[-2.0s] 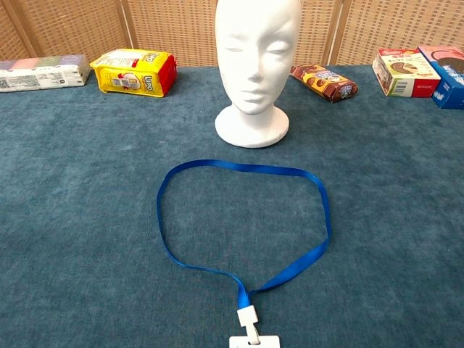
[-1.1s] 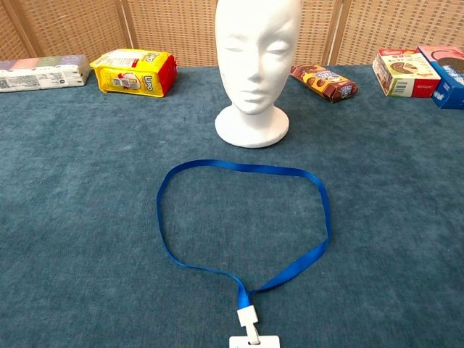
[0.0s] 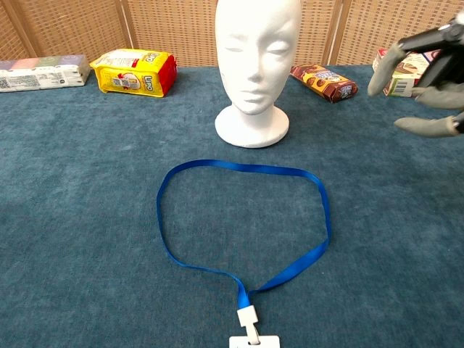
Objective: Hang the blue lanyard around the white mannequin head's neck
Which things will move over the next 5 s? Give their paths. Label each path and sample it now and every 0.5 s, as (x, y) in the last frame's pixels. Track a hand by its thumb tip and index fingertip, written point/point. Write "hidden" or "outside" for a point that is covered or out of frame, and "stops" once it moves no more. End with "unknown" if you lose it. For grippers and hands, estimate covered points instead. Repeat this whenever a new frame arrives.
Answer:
right robot hand: (397, 123)/(372, 94) (347, 169)/(322, 149) (326, 191)/(302, 176) (332, 201)/(308, 189) (341, 210)/(318, 200) (348, 212)/(326, 201) (343, 212)/(323, 204) (334, 211)/(317, 207) (327, 212)/(311, 208) (332, 210)/(317, 208) (335, 211)/(321, 208)

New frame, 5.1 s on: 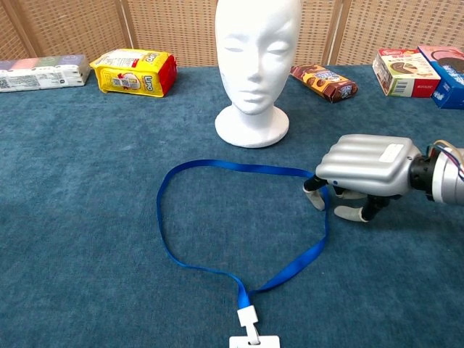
left robot hand: outside outside outside outside outside outside outside outside (17, 167)/(53, 126) (54, 184)/(82, 159) (87, 198)/(112, 181)
right robot hand: (336, 211)/(322, 209) (331, 209)/(317, 207) (331, 213)/(314, 205) (328, 213)/(316, 206) (324, 215)/(313, 210) (323, 215)/(319, 212) (318, 213)/(315, 210) (319, 208)/(315, 204) (320, 204)/(317, 200) (321, 204)/(319, 200) (317, 208)/(314, 204)

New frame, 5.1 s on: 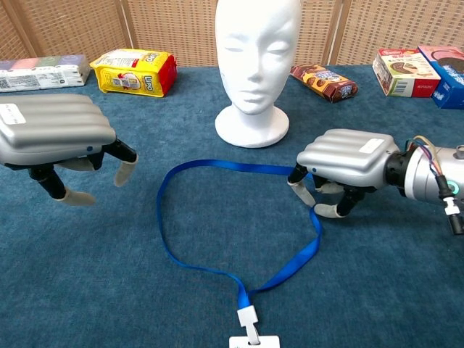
blue lanyard with badge: (242, 248) (242, 248) (242, 248) (242, 248) (242, 248) (242, 248) (242, 248) (242, 249) (241, 250) (238, 247) (233, 226)
left robot hand: (93, 201)/(118, 184) (119, 200)/(143, 188) (138, 207)/(161, 196) (145, 213)/(167, 203) (149, 214)/(168, 206) (153, 213)/(169, 208) (153, 214)/(162, 209) (154, 214)/(156, 210) (153, 209)/(155, 205) (142, 188)/(145, 182) (119, 139)/(122, 133)
right robot hand: (316, 209)/(313, 204) (318, 208)/(315, 204) (319, 207)/(316, 203) (319, 207)/(317, 203) (320, 207)/(318, 203) (320, 209)/(318, 204) (319, 209)/(317, 204) (318, 209)/(316, 204) (319, 205)/(316, 200) (320, 192)/(317, 186) (335, 154)/(332, 148)

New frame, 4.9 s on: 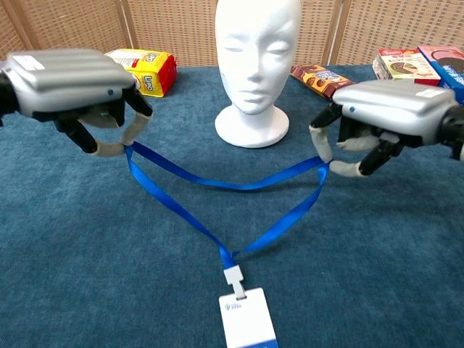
blue lanyard with badge: (233, 238) (232, 178) (228, 103) (228, 62) (229, 48) (229, 33) (230, 31) (239, 44) (244, 49) (246, 50) (249, 50)
left robot hand: (123, 149)/(126, 143) (104, 100)/(107, 93) (91, 23)/(94, 15) outside outside outside outside outside outside outside outside
right robot hand: (331, 166)/(328, 160) (351, 108)/(348, 101) (353, 11)/(350, 2) outside outside outside outside outside outside outside outside

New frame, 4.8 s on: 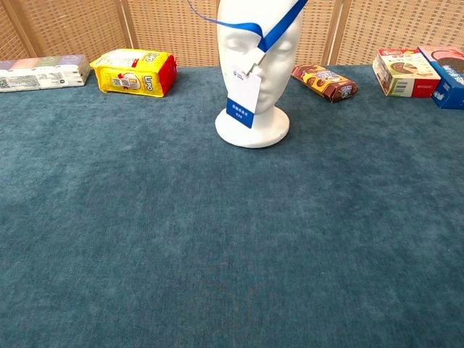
blue lanyard with badge: (249, 49) (249, 50) (256, 55) (260, 61) (258, 82) (245, 151) stops
robot's left hand: outside outside outside outside outside outside outside (18, 9) outside outside outside

